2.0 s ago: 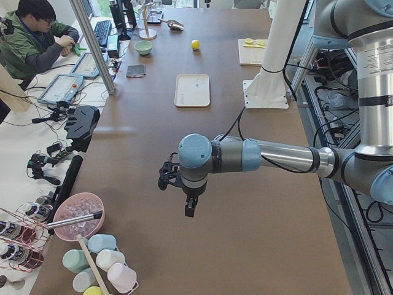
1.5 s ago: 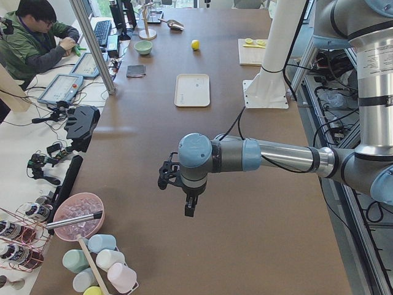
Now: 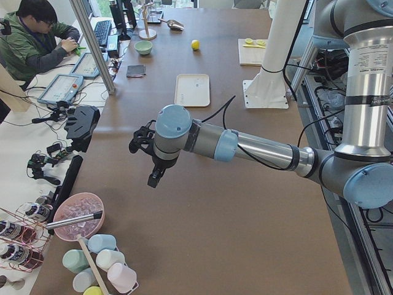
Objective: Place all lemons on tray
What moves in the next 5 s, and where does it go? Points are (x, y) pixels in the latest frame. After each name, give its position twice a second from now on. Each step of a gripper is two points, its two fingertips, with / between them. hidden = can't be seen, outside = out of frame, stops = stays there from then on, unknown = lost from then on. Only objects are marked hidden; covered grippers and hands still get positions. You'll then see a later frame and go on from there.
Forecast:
green lime: hidden hidden hidden hidden (198, 142) (198, 142) (198, 142) (197, 138) (197, 130) (194, 118) (191, 105)
robot's left gripper: (155, 183)/(166, 163) (154, 171)/(167, 152) (165, 153)/(176, 136) (183, 145)/(188, 128) (197, 147)/(199, 132) (200, 146)/(202, 132) (197, 146)/(199, 132) (198, 145)/(200, 134) (196, 135)/(198, 128) (190, 111)/(191, 104) (191, 102)/(192, 95)
robot's right gripper: (193, 4)/outside (192, 14)/(190, 9) (191, 26)/(190, 21) stops

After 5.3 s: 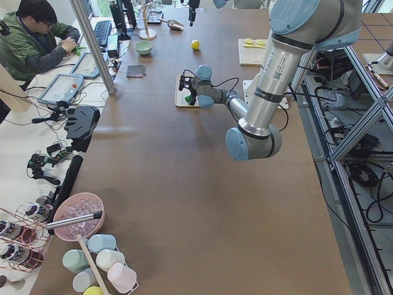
yellow lemon: (195, 45) (195, 45) (195, 45) (195, 45) (195, 45) (195, 45) (195, 45) (192, 49) (190, 59) (193, 78) (194, 87)
robot's left gripper: (190, 104)/(192, 93) (183, 116)/(186, 103) (175, 130)/(181, 116) (166, 139)/(174, 125) (158, 153)/(169, 139) (159, 155)/(170, 141) stops
robot's right gripper: (192, 28)/(191, 23) (193, 29)/(192, 23) (193, 32)/(189, 25) (196, 35)/(188, 29) (199, 40)/(190, 35) (201, 46)/(191, 42) (200, 50)/(191, 46) (195, 52)/(189, 48) (192, 65)/(189, 61) (191, 81)/(190, 77) (185, 67)/(184, 62)

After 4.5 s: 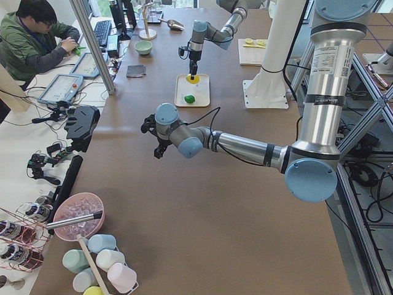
yellow lemon: (193, 79) (194, 87) (195, 91) stops
robot's left gripper: (161, 156)/(171, 142) (161, 156)/(172, 142) (158, 161)/(169, 146) (144, 189)/(157, 171) (165, 220)/(174, 197) (183, 237)/(191, 213) (186, 238)/(191, 214) (188, 223)/(193, 201) (189, 210)/(195, 188) (188, 205)/(194, 183) (188, 204)/(194, 183)
robot's right gripper: (191, 81)/(190, 77) (185, 65)/(184, 61) (181, 39)/(178, 34) (185, 14)/(182, 8) (199, 9)/(196, 3) (202, 10)/(199, 5) (201, 7)/(199, 2) (204, 3)/outside stops

